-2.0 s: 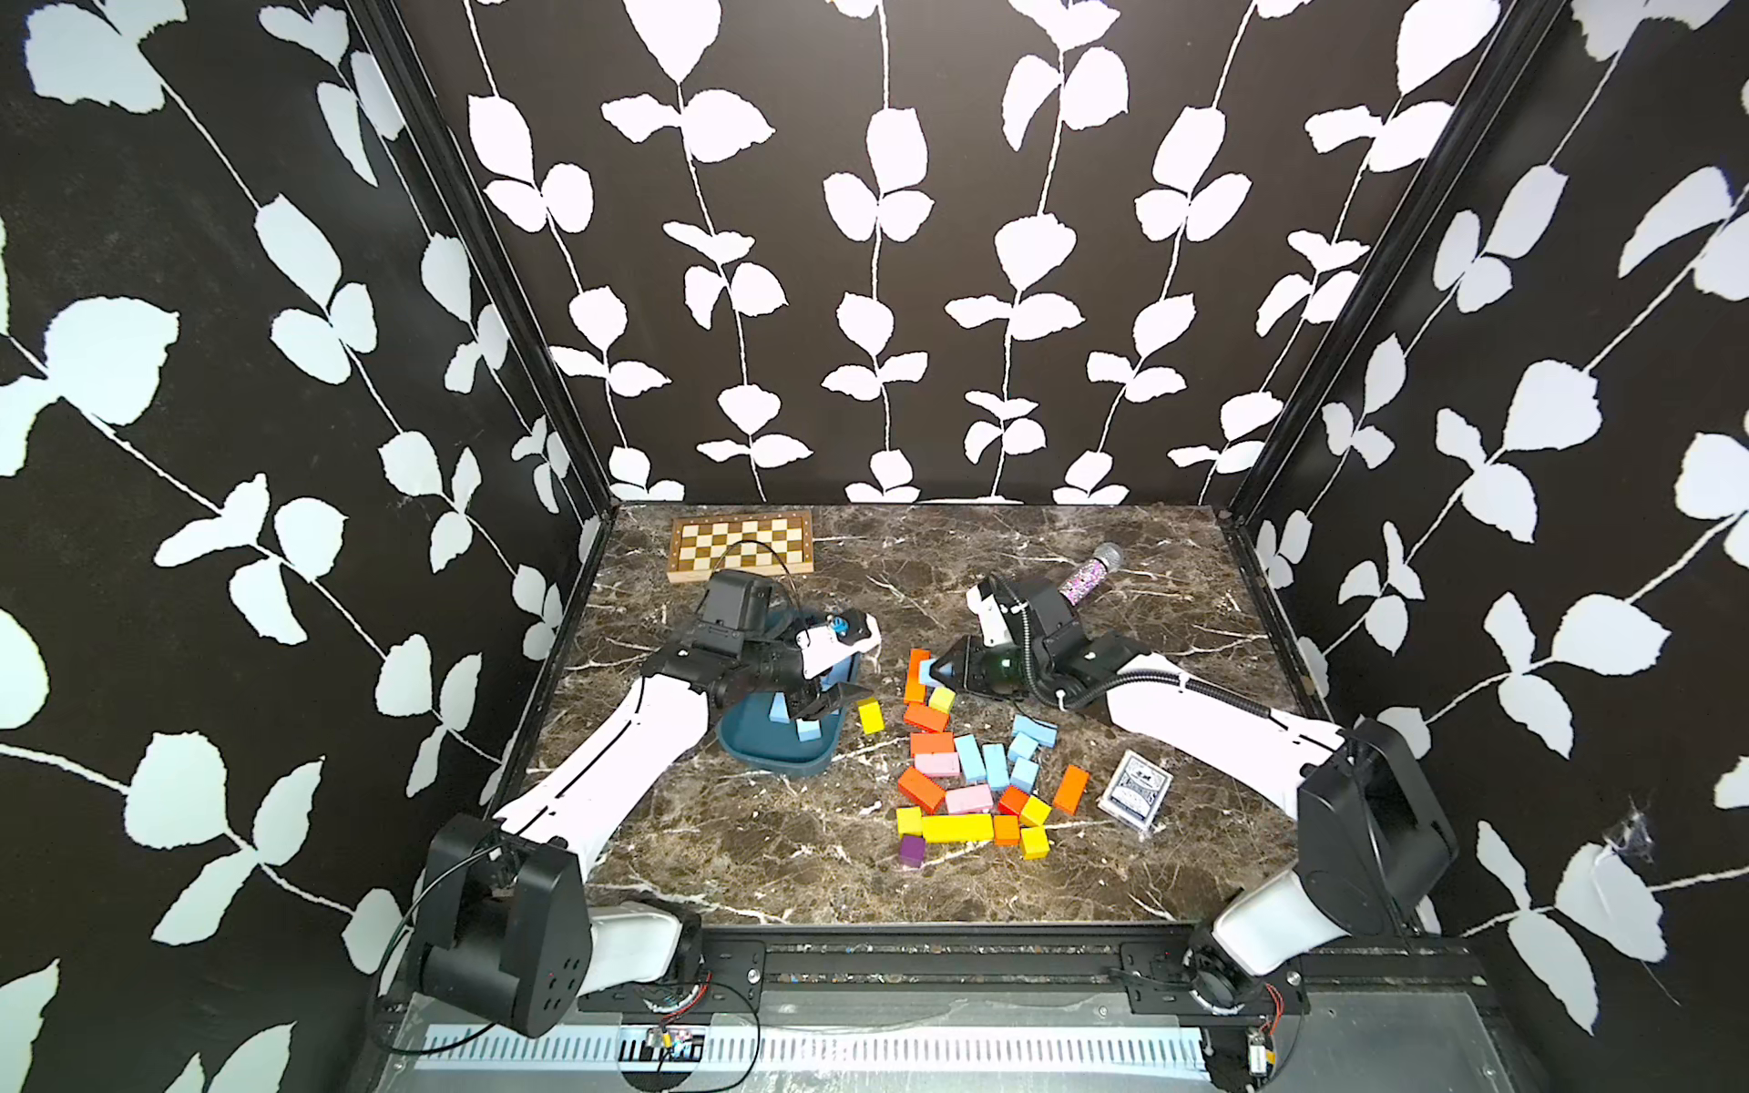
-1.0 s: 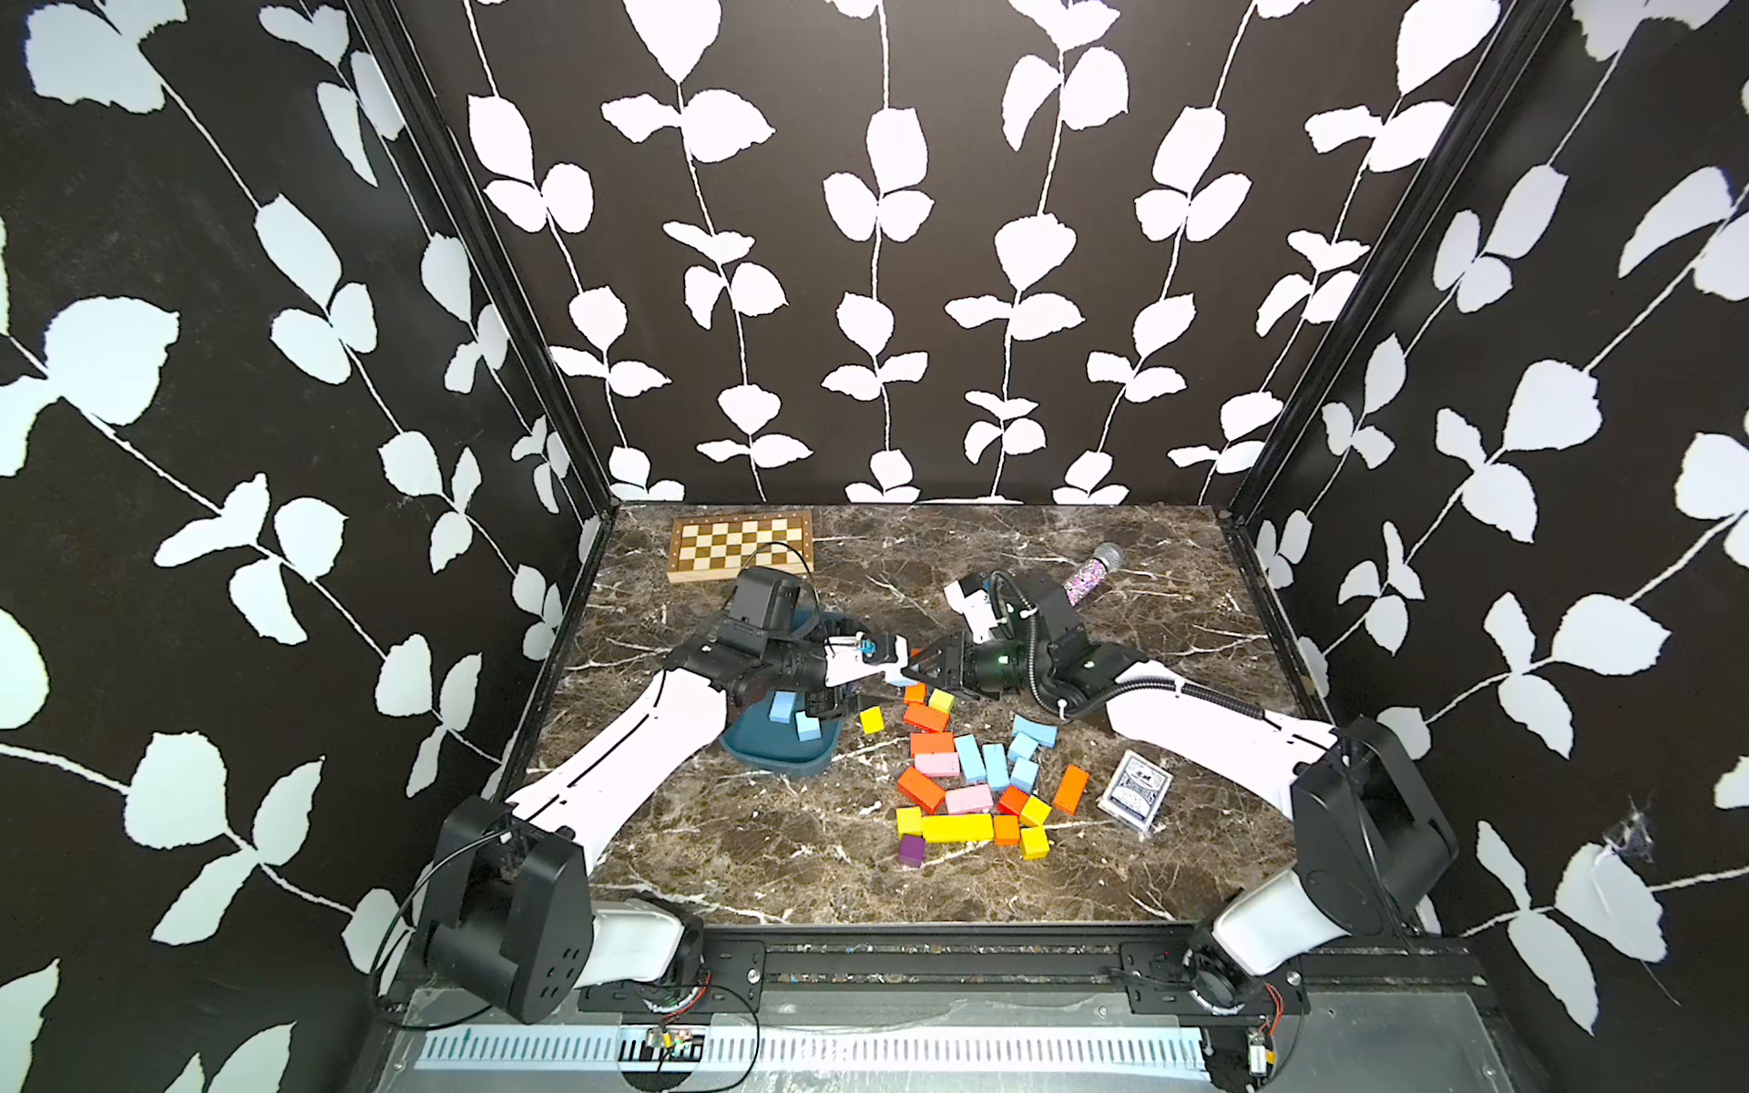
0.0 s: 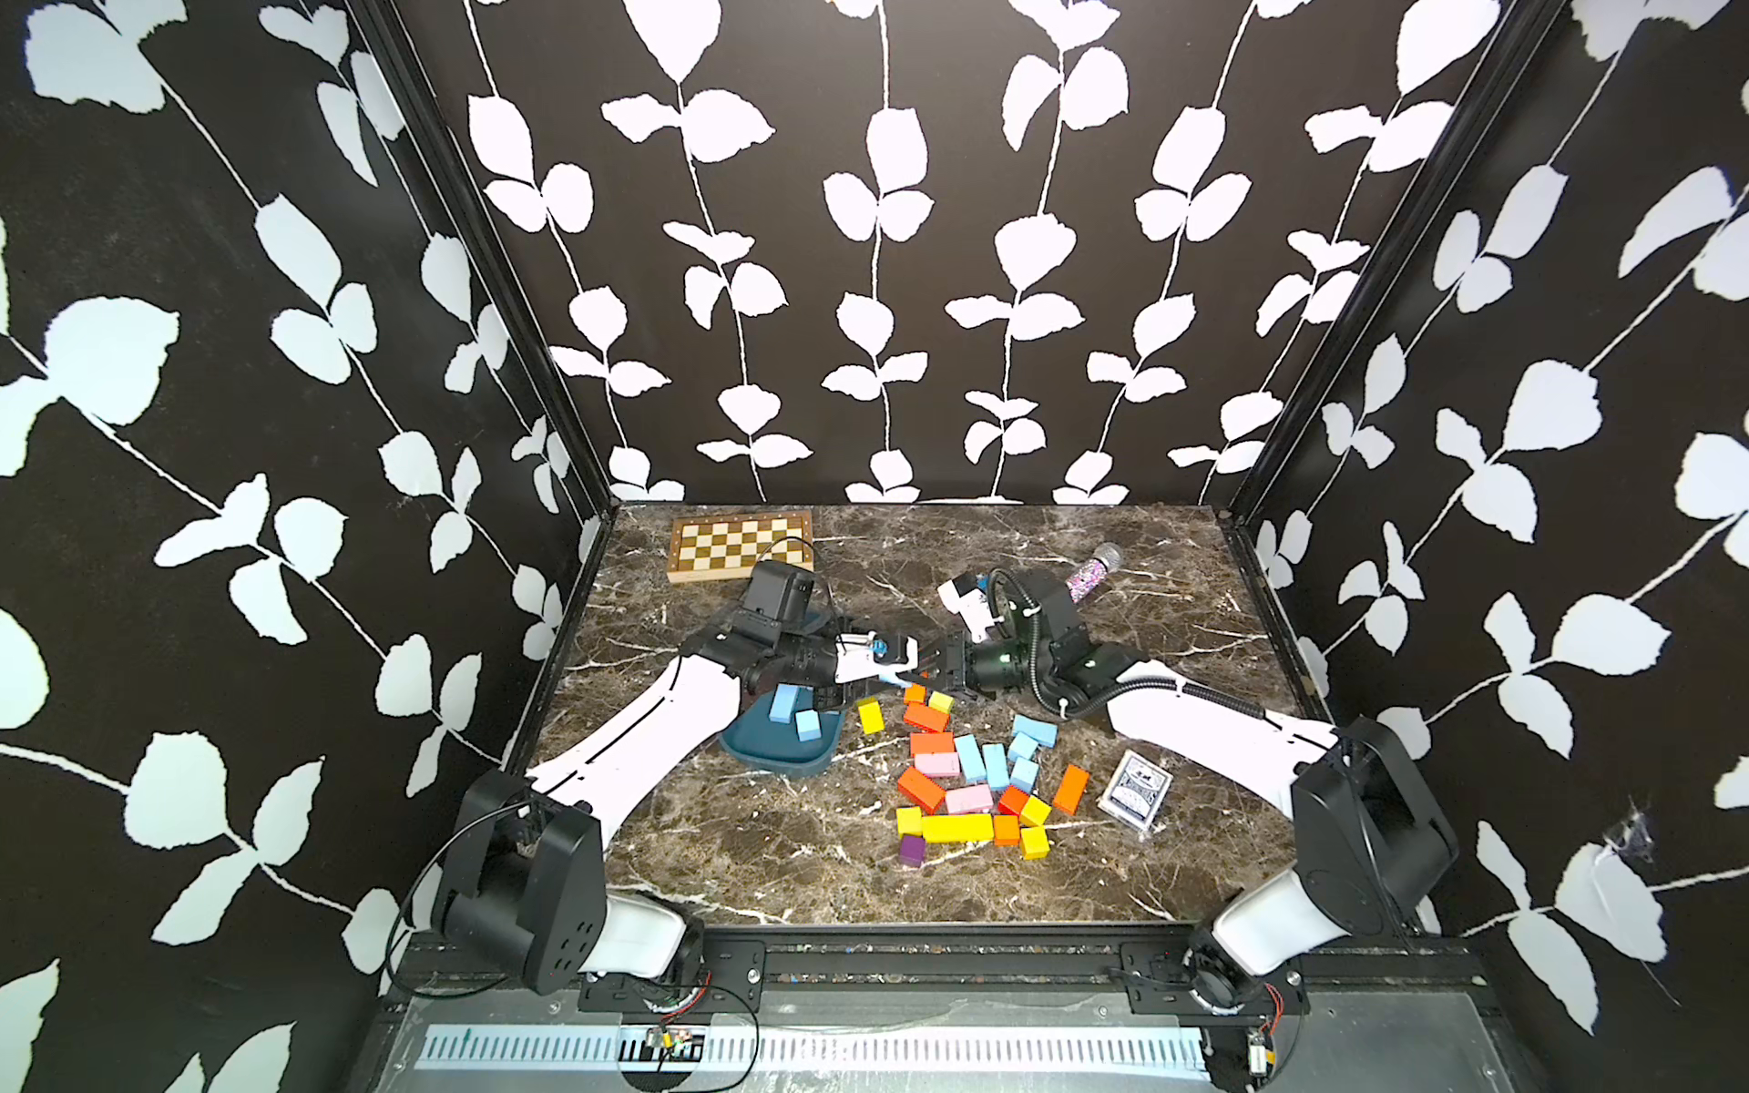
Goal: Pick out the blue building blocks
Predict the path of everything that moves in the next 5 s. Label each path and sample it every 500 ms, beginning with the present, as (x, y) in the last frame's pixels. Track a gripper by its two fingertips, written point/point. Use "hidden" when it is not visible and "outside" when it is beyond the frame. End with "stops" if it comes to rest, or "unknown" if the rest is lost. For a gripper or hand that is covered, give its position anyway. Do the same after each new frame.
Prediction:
light blue block: (894, 672) (864, 659) (811, 686) (787, 699) stops
light blue block: (1022, 749) (1022, 749) (1022, 749) (1022, 749) (1022, 749) (1022, 749) (1022, 749) (1022, 749) (1022, 749) (1002, 712) (967, 672)
robot's left gripper: (898, 659)/(898, 686) (864, 654)/(869, 671) (776, 677)/(791, 684) (754, 686)/(773, 691) (751, 666)/(782, 675) (772, 659)/(807, 664) (776, 661)/(811, 666) (778, 665)/(812, 669) (780, 667)/(813, 671) (787, 661)/(820, 670) (833, 633)/(853, 667)
robot's right gripper: (899, 674)/(907, 678) (919, 644)/(938, 654) (920, 643)/(939, 653) (923, 653)/(941, 664) (925, 656)/(944, 666) (979, 696)/(1006, 705) (1005, 737)/(1038, 749) (1007, 738)/(1038, 750) (1016, 745)/(1032, 751) (1006, 712)/(1020, 718) (957, 666)/(968, 671)

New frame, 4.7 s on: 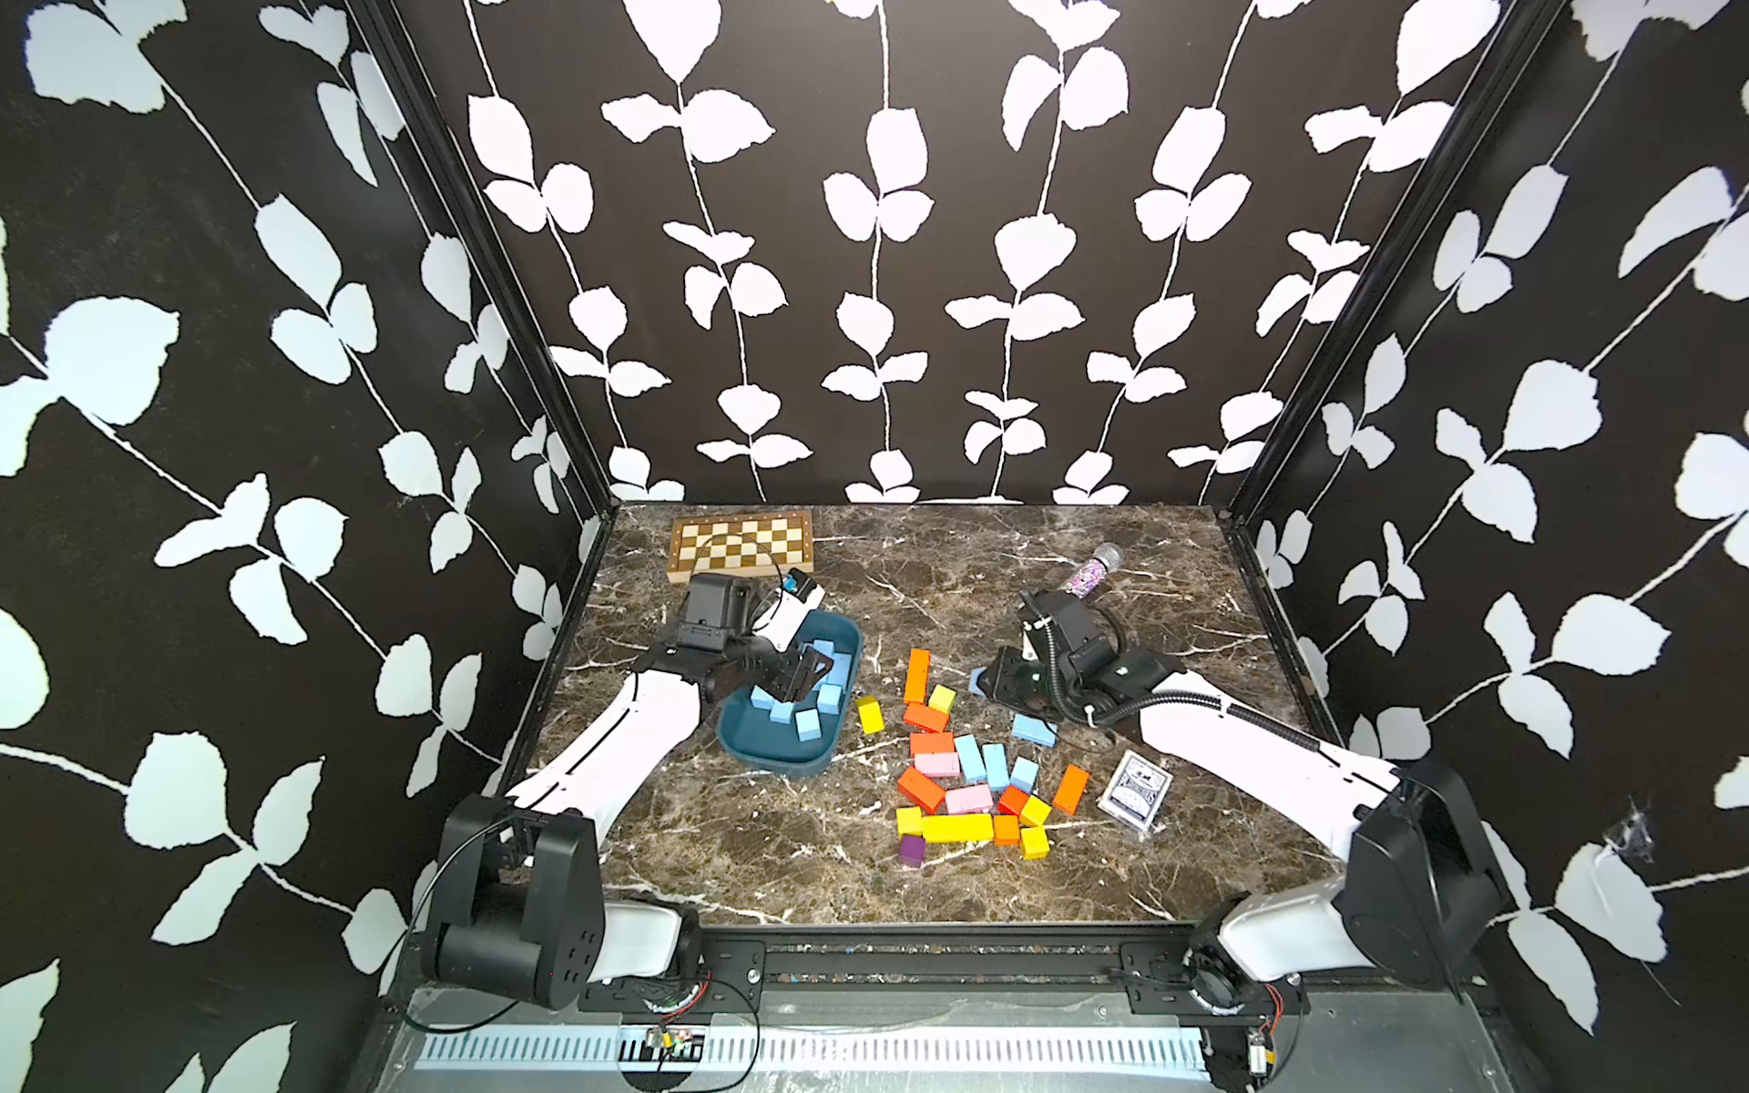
light blue block: (984, 680) (953, 664) (937, 662) (933, 666) (930, 666) (927, 665) (924, 664) (894, 664) (865, 664) (836, 664) (839, 668)
robot's left gripper: (800, 645)/(830, 664) (860, 635)/(871, 677) (881, 643)/(883, 690) (885, 643)/(886, 691) (897, 651)/(894, 701) (908, 647)/(904, 694) (912, 651)/(912, 677) (875, 649)/(879, 668) (797, 657)/(812, 665) (820, 637)/(835, 641) (827, 641)/(853, 648)
robot's right gripper: (981, 680)/(994, 686) (947, 660)/(957, 665) (938, 662)/(948, 667) (933, 667)/(942, 672) (924, 668)/(933, 673) (914, 665)/(922, 670) (909, 665)/(916, 670) (935, 652)/(955, 663) (931, 671)/(951, 683) stops

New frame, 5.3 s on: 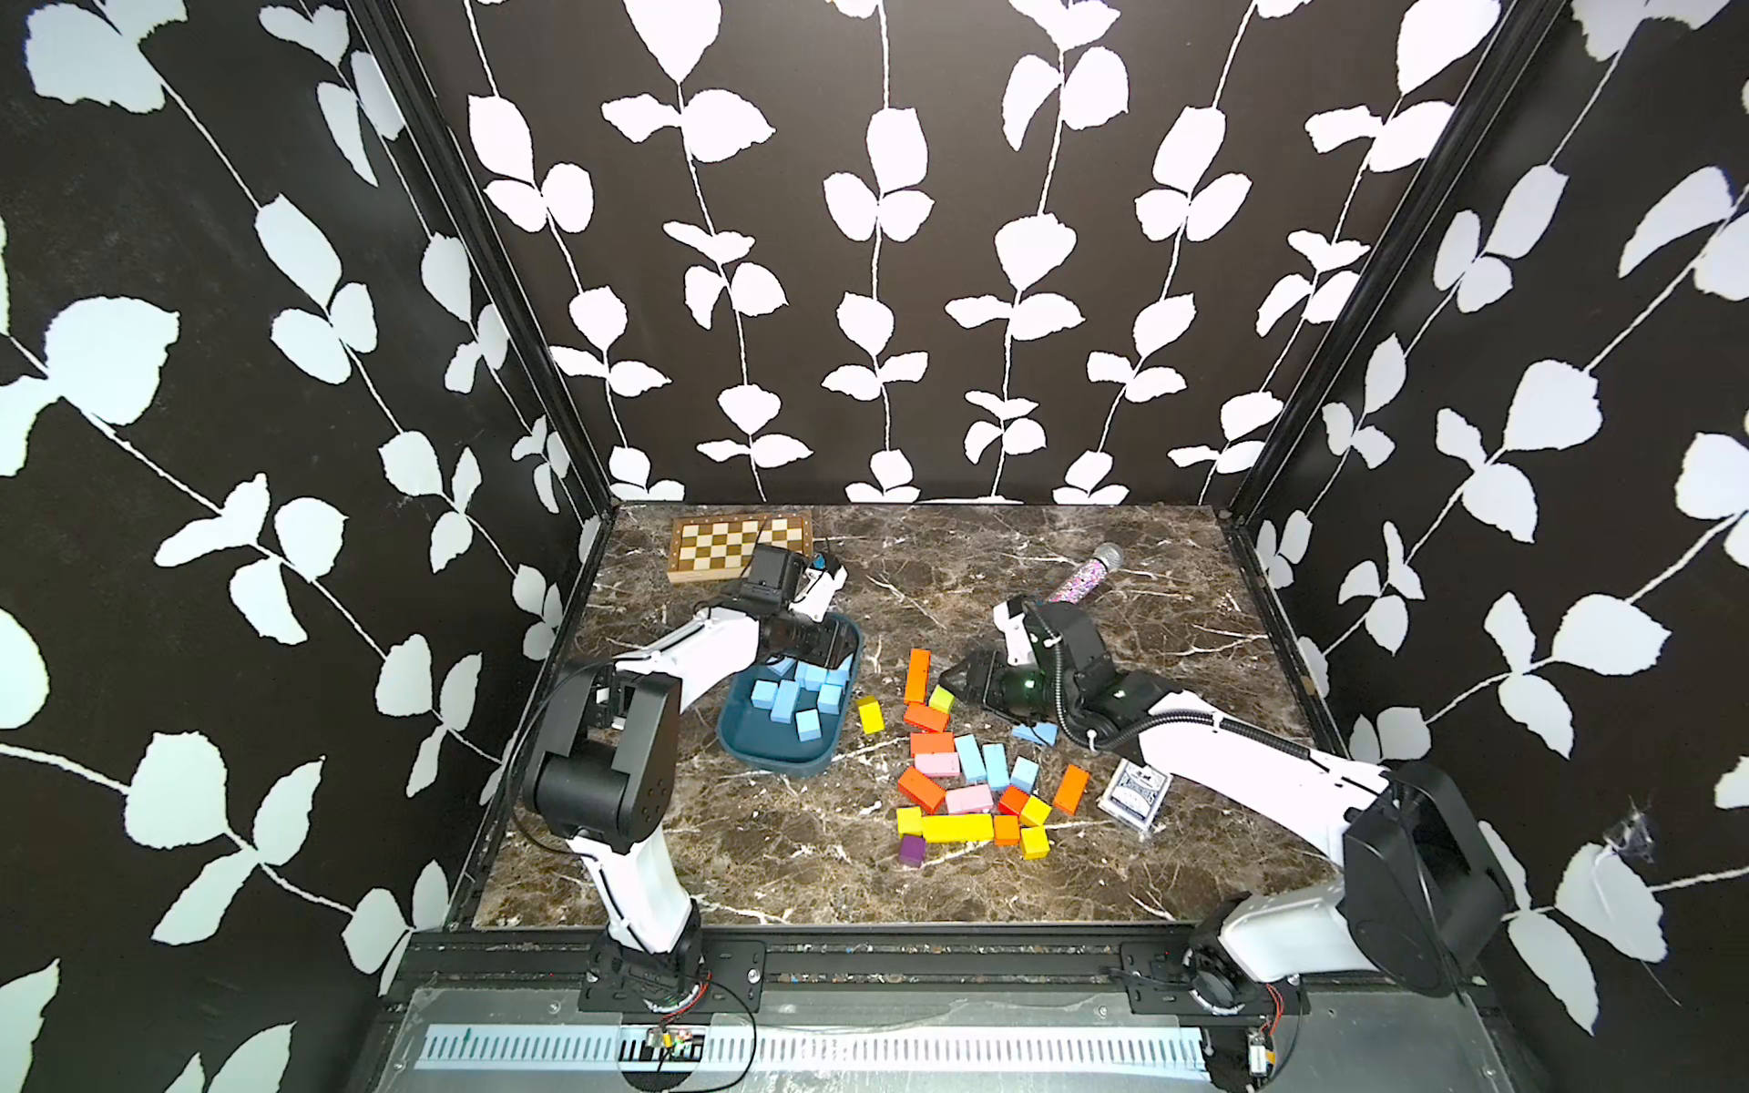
light blue block: (1025, 776) (1025, 776) (1025, 776) (1025, 776) (1025, 776) (1025, 776) (1026, 774) (1018, 757) (970, 689) (937, 689) (932, 694)
robot's left gripper: (827, 639)/(854, 647) (824, 634)/(857, 650) (841, 654)/(870, 678) (846, 662)/(873, 689) (847, 663)/(873, 690) (847, 663)/(873, 690) (847, 664)/(874, 691) (857, 659)/(878, 693) (896, 653)/(898, 701) (918, 670)/(909, 722) (930, 668)/(925, 709)
robot's right gripper: (941, 678)/(961, 690) (983, 709)/(1009, 722) (995, 734)/(1026, 745) (993, 751)/(1026, 762) (995, 761)/(1029, 772) (998, 764)/(1033, 776) (1010, 770)/(1034, 778) (1013, 748)/(1030, 755) (955, 688)/(968, 694) (931, 693)/(941, 699) (920, 700)/(930, 706)

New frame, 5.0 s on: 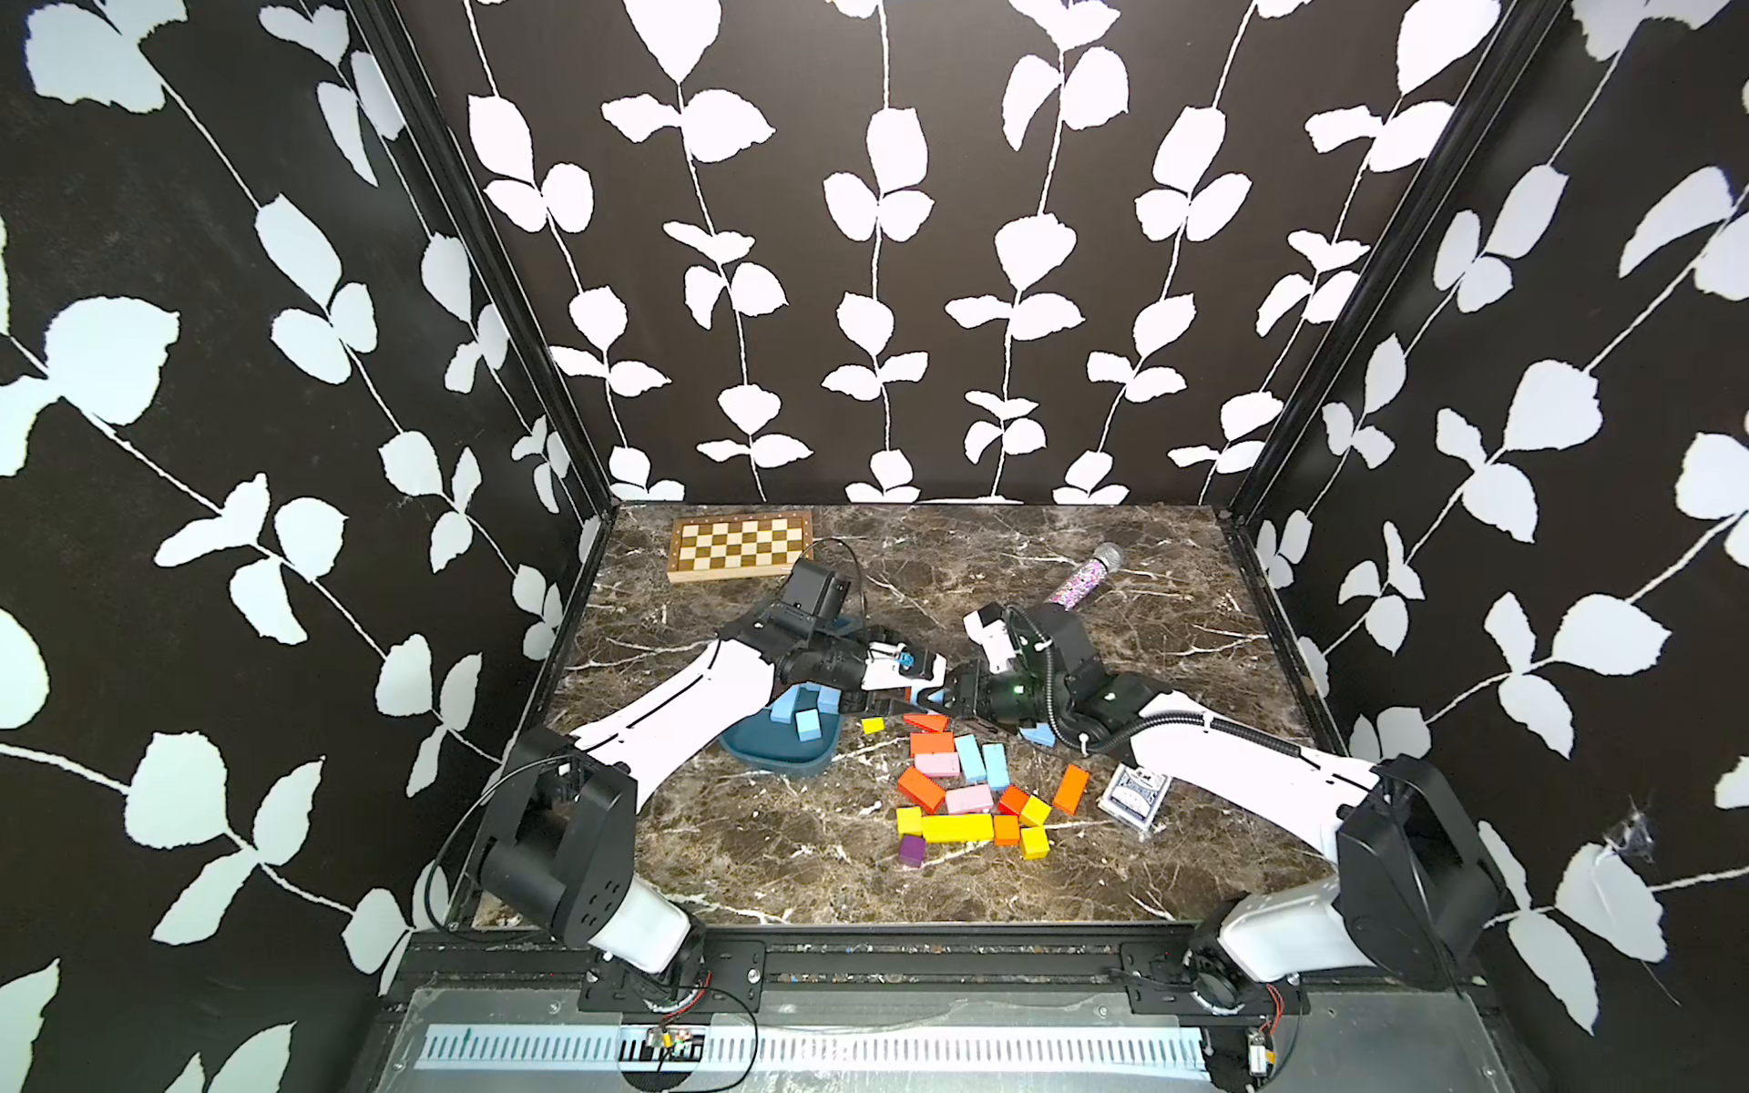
light blue block: (932, 694) (932, 694) (926, 694) (862, 664) (817, 659) (801, 663) stops
robot's left gripper: (930, 668)/(925, 709) (931, 673)/(927, 703) (924, 682)/(923, 703) (857, 649)/(866, 665) (807, 656)/(823, 662) (772, 662)/(791, 664) (773, 654)/(795, 655) (775, 667)/(791, 667) (779, 655)/(796, 655) (776, 646)/(799, 646) (826, 634)/(851, 646)
robot's right gripper: (920, 700)/(930, 706) (921, 695)/(931, 701) (936, 674)/(957, 686) (959, 659)/(983, 672) (955, 673)/(980, 686) (959, 682)/(983, 694) (960, 682)/(983, 693) (960, 683)/(982, 694) (960, 684)/(982, 694) (959, 684)/(981, 694) (995, 702)/(1021, 716)

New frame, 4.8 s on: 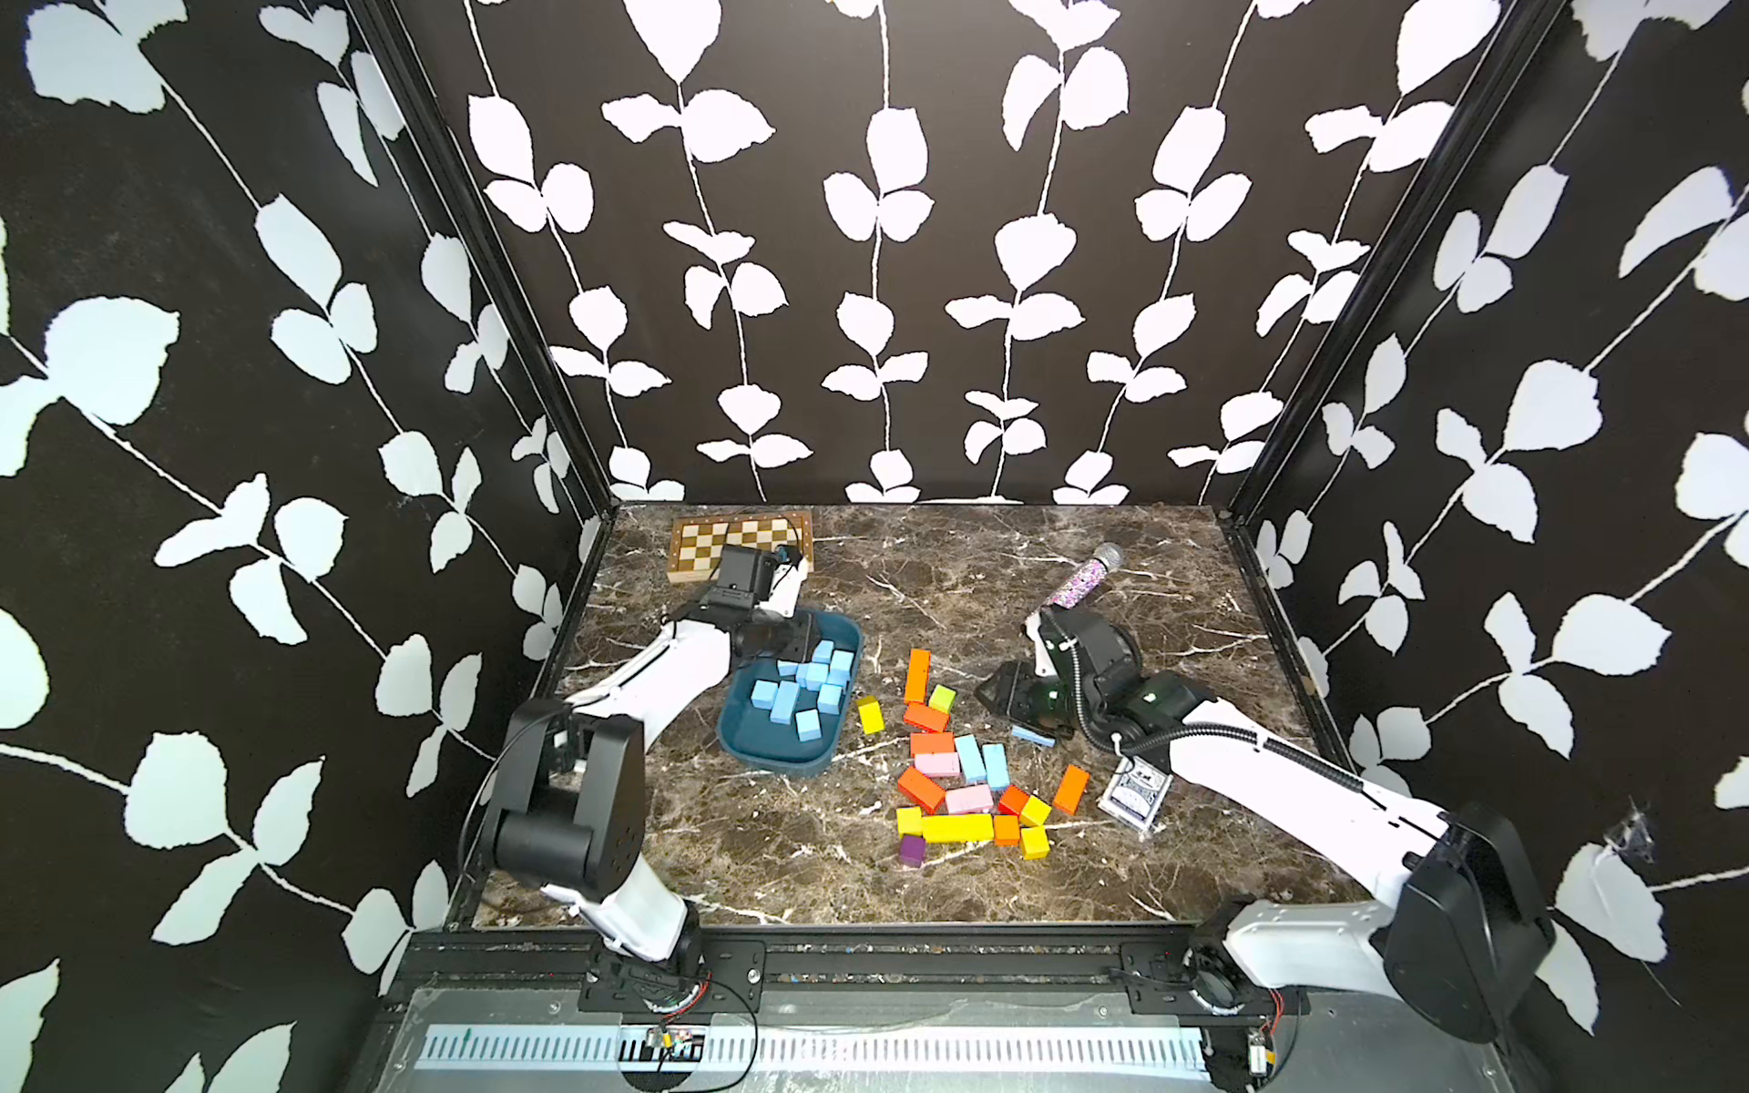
light blue block: (1033, 730) (1033, 730) (1033, 730) (1033, 730) (1033, 730) (1013, 706) (980, 662) (955, 651) (949, 650) (937, 650) (869, 653)
robot's left gripper: (794, 634)/(819, 637) (844, 652)/(865, 672) (843, 657)/(864, 679) (841, 660)/(863, 680) (841, 660)/(863, 680) (854, 652)/(873, 677) (899, 631)/(906, 671) (915, 636)/(916, 680) (944, 638)/(944, 680) (957, 641)/(957, 662) (892, 647)/(896, 665)
robot's right gripper: (978, 689)/(1002, 701) (1002, 707)/(1034, 720) (1021, 724)/(1073, 741) (1014, 720)/(1061, 735) (1013, 725)/(1050, 737) (1002, 707)/(1035, 723) (965, 650)/(985, 665) (945, 637)/(954, 653) (944, 642)/(950, 657) (937, 650)/(944, 665) (962, 628)/(973, 646)

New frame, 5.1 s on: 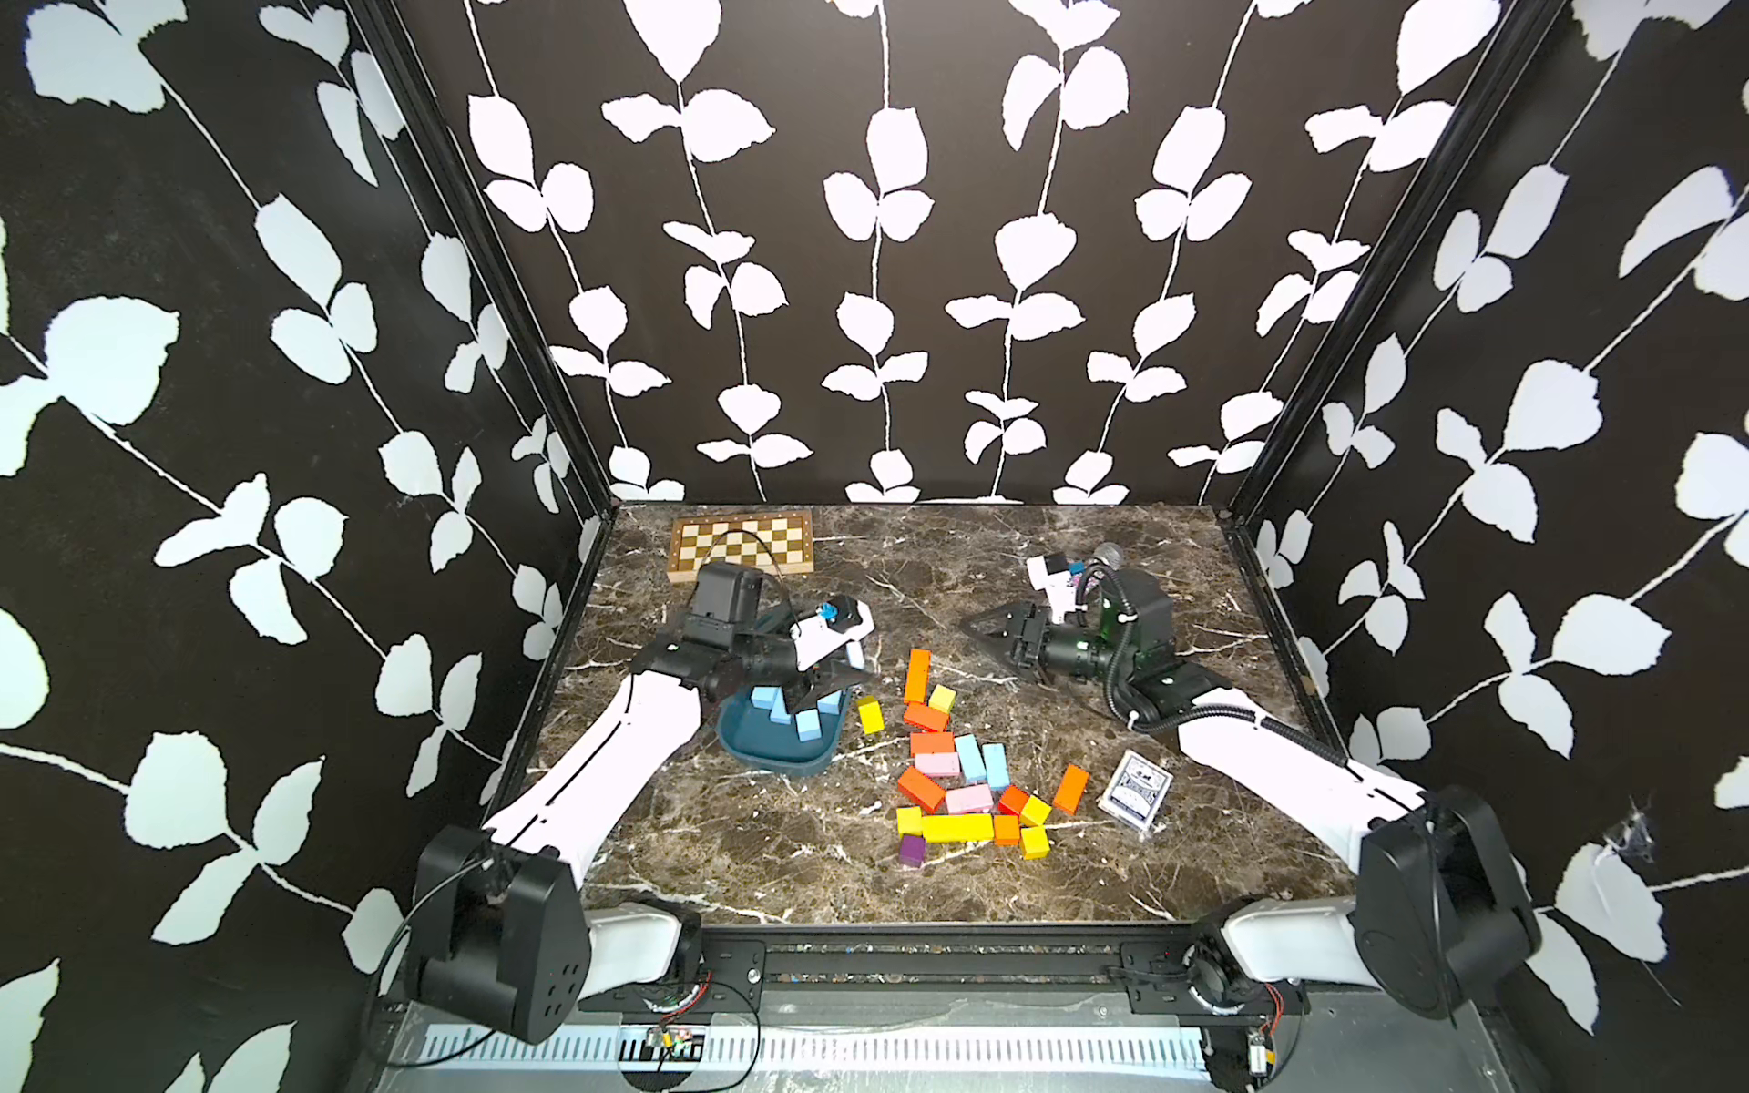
light blue block: (853, 653) hidden (774, 732) stops
robot's left gripper: (866, 655)/(870, 673) (782, 715)/(780, 733) (773, 721)/(765, 741) (789, 696)/(779, 728) (848, 669)/(863, 702) (813, 667)/(840, 687) (813, 663)/(841, 682) (815, 664)/(843, 682) (812, 664)/(841, 682) (809, 679)/(838, 696) (805, 683)/(834, 699)
robot's right gripper: (963, 627)/(974, 645) (963, 642)/(977, 661) (965, 656)/(980, 675) (969, 664)/(985, 682) (982, 743)/(1009, 749) (963, 756)/(992, 755) (958, 758)/(984, 756) (963, 756)/(983, 755) (948, 745)/(972, 742) (951, 749)/(974, 747) (969, 777)/(988, 775)

